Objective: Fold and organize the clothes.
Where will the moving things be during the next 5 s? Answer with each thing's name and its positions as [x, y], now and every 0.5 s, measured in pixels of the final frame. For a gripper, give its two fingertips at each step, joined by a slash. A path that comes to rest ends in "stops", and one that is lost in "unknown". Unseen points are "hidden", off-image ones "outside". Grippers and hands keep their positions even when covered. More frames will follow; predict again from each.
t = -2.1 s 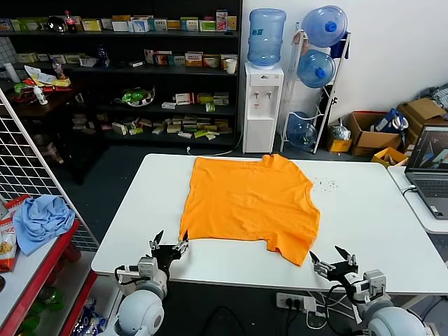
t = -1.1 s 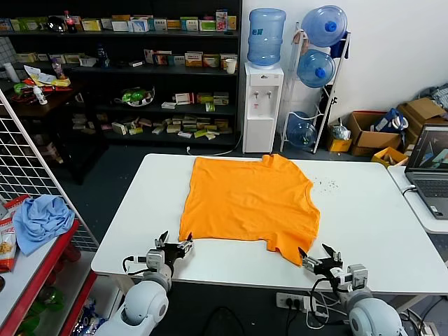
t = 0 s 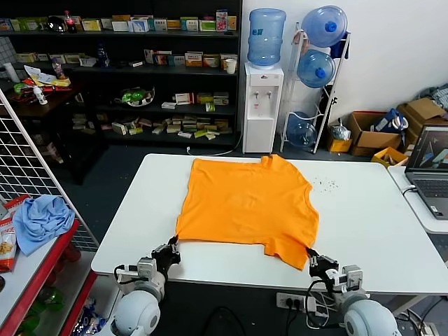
orange T-shirt: [250, 207] [250, 216] [249, 216] [249, 208] [248, 205] [248, 205] [248, 206] [247, 209] [247, 217] [247, 227] [247, 227]
robot's left gripper: [176, 235]/[177, 235] [167, 241]/[168, 241] [169, 236]/[170, 236] [173, 220]/[174, 220] [173, 212]/[179, 212] [166, 225]/[186, 226] [166, 231]/[185, 231] [172, 234]/[176, 234] [171, 245]/[172, 245] [167, 255]/[172, 256] [157, 236]/[178, 240]
robot's right gripper: [310, 250]/[308, 250] [318, 263]/[315, 264] [315, 247]/[313, 247] [316, 219]/[314, 220] [315, 215]/[306, 217] [328, 232]/[305, 238] [329, 240]/[312, 243] [323, 245]/[321, 246] [325, 258]/[323, 258] [328, 266]/[323, 268] [337, 241]/[317, 247]

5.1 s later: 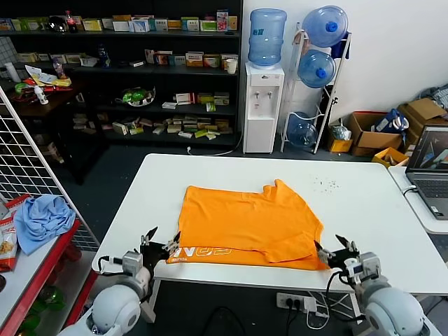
orange T-shirt: [247, 227] [247, 227] [247, 227] [247, 226] [243, 225] [239, 222] [236, 225] [236, 231] [237, 237] stops
robot's left gripper: [157, 229]/[180, 234] [173, 199]/[195, 204] [182, 183]/[203, 186] [181, 186]/[201, 189] [186, 189]/[195, 190] [185, 187]/[187, 187] [178, 183]/[179, 184] [172, 205]/[173, 205] [170, 235]/[172, 235] [153, 231]/[169, 232] [152, 240]/[175, 238]
robot's right gripper: [338, 234]/[315, 239] [330, 203]/[307, 205] [317, 193]/[297, 193] [301, 192]/[283, 192] [293, 194]/[286, 194] [290, 193]/[288, 193] [294, 191]/[293, 191] [302, 222]/[300, 222] [305, 244]/[300, 245] [312, 244]/[291, 250] [314, 246]/[289, 254]

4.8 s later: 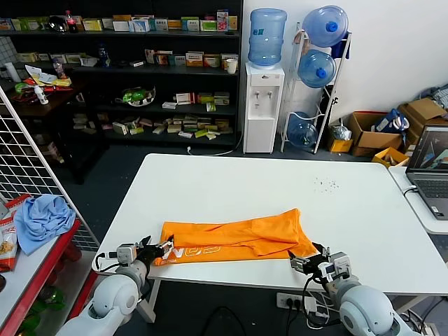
orange T-shirt: [237, 238] [237, 238] [225, 237] [207, 234] [206, 233] [204, 231] [205, 231] [208, 233] stops
robot's left gripper: [149, 236]/[173, 235] [160, 242]/[175, 240] [164, 235]/[166, 235] [124, 220]/[126, 220] [122, 211]/[124, 211] [178, 215]/[180, 215] [219, 219]/[221, 219] [223, 221]/[237, 221] [173, 221]/[197, 220] [159, 225]/[180, 224] [167, 229]/[186, 228]
robot's right gripper: [314, 246]/[289, 253] [313, 246]/[288, 253] [311, 243]/[286, 250] [312, 235]/[286, 241] [315, 234]/[288, 240] [333, 229]/[305, 233] [339, 228]/[311, 233] [339, 226]/[310, 231] [331, 225]/[304, 231] [333, 228]/[306, 235] [337, 230]/[310, 236]

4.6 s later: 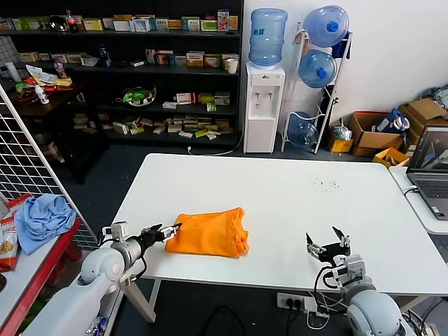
orange T-shirt: [209, 233] [210, 233] [211, 233] [183, 227] [150, 219] [100, 206] [82, 202] [114, 209] [146, 216] [193, 218] [225, 218]
robot's left gripper: [160, 225]/[181, 224] [168, 230]/[187, 229] [180, 231]/[191, 231] [175, 223]/[177, 224] [130, 210]/[132, 211] [73, 190]/[75, 191] [63, 181]/[65, 182] [120, 199]/[122, 199] [168, 209]/[170, 210] [219, 213]/[222, 213] [255, 206]/[266, 206]
robot's right gripper: [334, 229]/[308, 235] [337, 229]/[310, 235] [337, 228]/[310, 234] [333, 226]/[306, 232] [322, 223]/[296, 229] [317, 221]/[291, 227] [315, 222]/[289, 228] [320, 226]/[294, 232] [324, 229]/[298, 235] [334, 231]/[306, 237] [339, 230]/[312, 235]

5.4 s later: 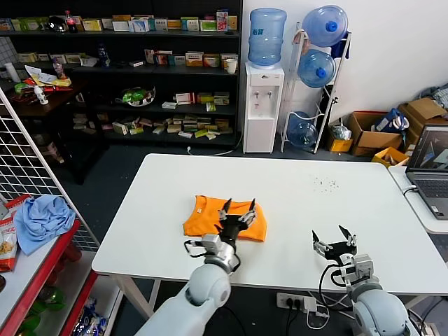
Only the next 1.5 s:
robot's left gripper: [240, 199]/[262, 198] [187, 210]/[212, 215] [165, 211]/[190, 216] [165, 211]/[191, 216]
robot's right gripper: [341, 229]/[313, 234] [340, 226]/[313, 230] [340, 220]/[312, 223] [332, 219]/[305, 223]

